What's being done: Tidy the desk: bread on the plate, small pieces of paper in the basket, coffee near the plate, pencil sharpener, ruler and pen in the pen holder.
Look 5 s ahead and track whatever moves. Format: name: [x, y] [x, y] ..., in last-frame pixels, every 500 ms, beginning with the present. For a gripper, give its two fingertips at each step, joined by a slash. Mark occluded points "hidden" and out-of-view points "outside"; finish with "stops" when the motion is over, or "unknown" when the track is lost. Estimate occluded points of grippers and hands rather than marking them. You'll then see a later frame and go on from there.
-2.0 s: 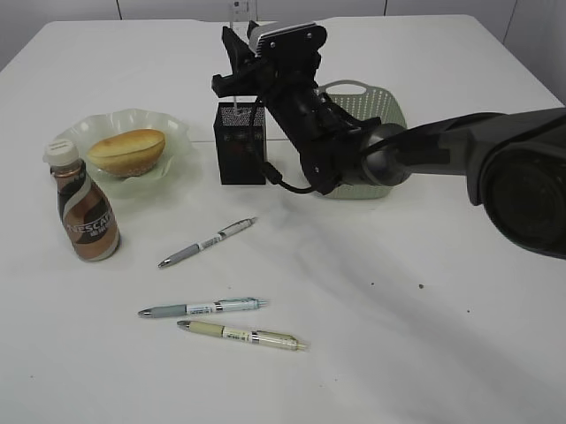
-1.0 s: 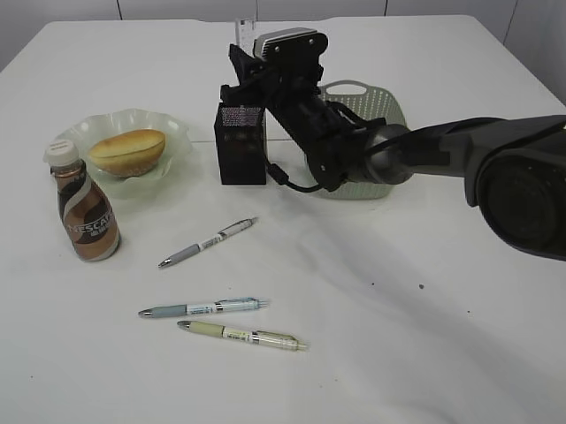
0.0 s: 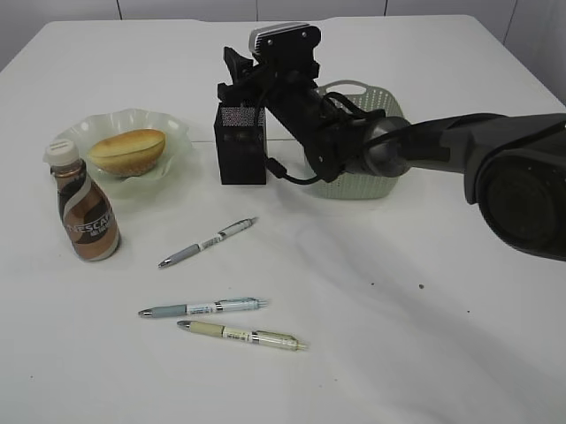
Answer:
robot's left gripper: outside outside outside outside outside outside outside outside/[25, 249] [88, 184]/[117, 204] [156, 183]/[179, 202] [177, 222]/[197, 240]
robot's right gripper: [227, 54]/[251, 48] [227, 54]/[251, 49] [226, 28]/[251, 24] [238, 24]/[262, 22] [280, 68]/[303, 68] [300, 126]/[326, 126] [286, 126]/[313, 128] [315, 154]/[344, 156] [368, 210]/[399, 209] [397, 228]/[429, 226] [459, 229]/[491, 221]

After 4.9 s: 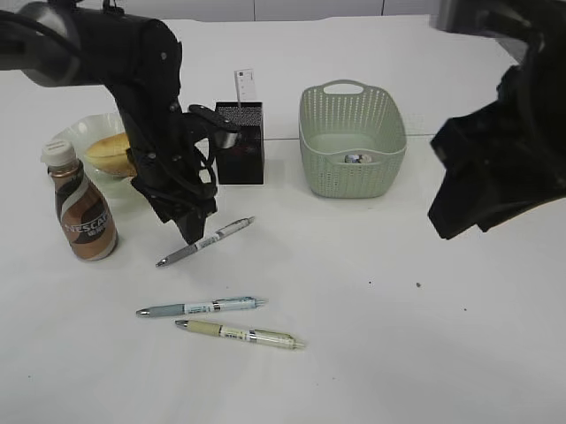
grey pen: [207, 242] [207, 242] [207, 242] [207, 242] [209, 236] [215, 220] [220, 205] [222, 187] [224, 129] [214, 44] [224, 55]
robot's left gripper: [174, 217]/[195, 235] [186, 220]/[206, 238] [201, 221]/[221, 236] [204, 230]/[222, 244] [204, 239]/[214, 248] [208, 251]/[211, 254] [213, 234]/[217, 235] [223, 189]/[227, 190] [227, 136]/[231, 137] [221, 41]/[225, 41] [236, 51]/[241, 51]
robot's right gripper: [437, 227]/[468, 221] [559, 235]/outside outside outside outside outside outside outside outside outside outside

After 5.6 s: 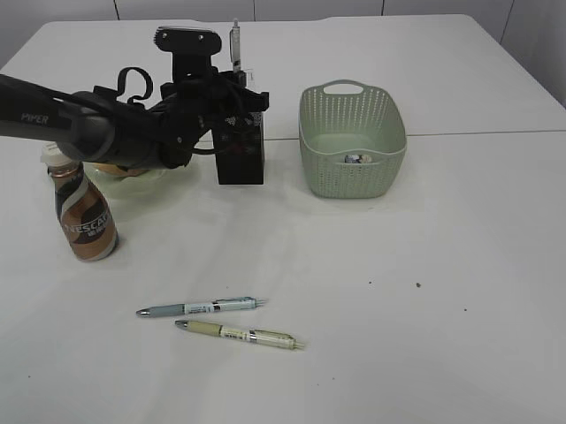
grey pen: [238, 75] [241, 91] [249, 124] [250, 129] stops
robot's left gripper: [243, 77]/[248, 78] [236, 80]/[256, 82] [237, 78]/[262, 80] [223, 124]/[248, 130] [189, 218]/[207, 236] [200, 241]/[211, 261] [202, 272]/[213, 292] [205, 279]/[215, 299] [205, 290]/[214, 310] [211, 296]/[219, 317] [214, 290]/[221, 310]

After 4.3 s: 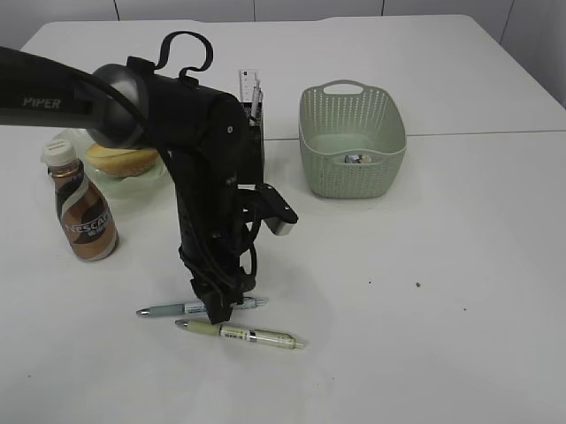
light blue pen: [203, 307] [203, 307] [203, 307] [203, 307] [203, 307] [203, 307] [196, 280] [176, 256] [187, 168] [198, 81] [222, 49]
robot's left gripper: [212, 297]/[220, 318] [212, 292]/[219, 312] [214, 291]/[221, 310] [213, 296]/[220, 315] [216, 302]/[220, 314] [218, 304]/[221, 309] [208, 272]/[211, 276] [189, 253]/[193, 255] [199, 178]/[205, 179] [200, 55]/[206, 56] [232, 31]/[237, 32]

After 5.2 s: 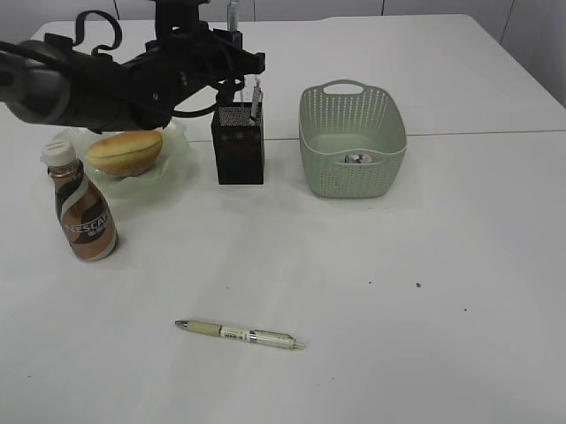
light blue pen: [233, 49] [235, 87] [237, 125] [237, 134] [237, 134] [237, 134] [237, 134] hidden hidden hidden [237, 134]
robot's left gripper: [239, 39]/[244, 39] [250, 69]/[255, 70] [249, 77]/[260, 78] [241, 72]/[269, 76] [217, 71]/[246, 82] [185, 172]/[200, 200] [206, 250]/[210, 284] [247, 307]/[248, 342] [246, 328]/[246, 358] [246, 318]/[246, 347] [246, 318]/[246, 347]

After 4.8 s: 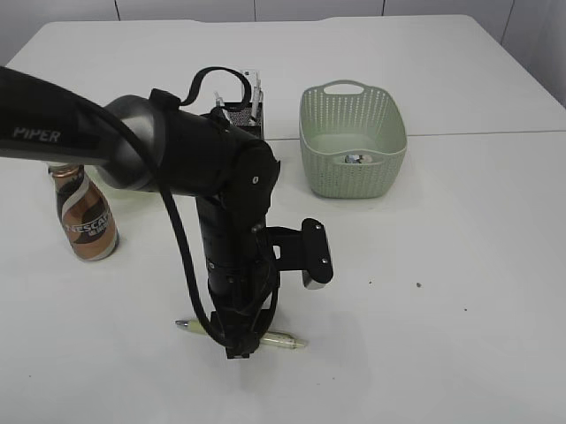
pale yellow pen: [241, 335] [241, 335] [241, 335] [243, 336] [246, 338] [248, 341] [231, 322] [214, 279] [222, 138] [232, 57] [236, 59]
robot's left gripper: [246, 318]/[246, 347] [246, 319]/[246, 347] [245, 322]/[245, 349] [244, 329]/[244, 353] [242, 337]/[242, 352] [245, 339]/[246, 344] [248, 316]/[253, 319] [217, 300]/[222, 302] [219, 139]/[224, 140] [253, 43]/[258, 44] [240, 57]/[245, 58]

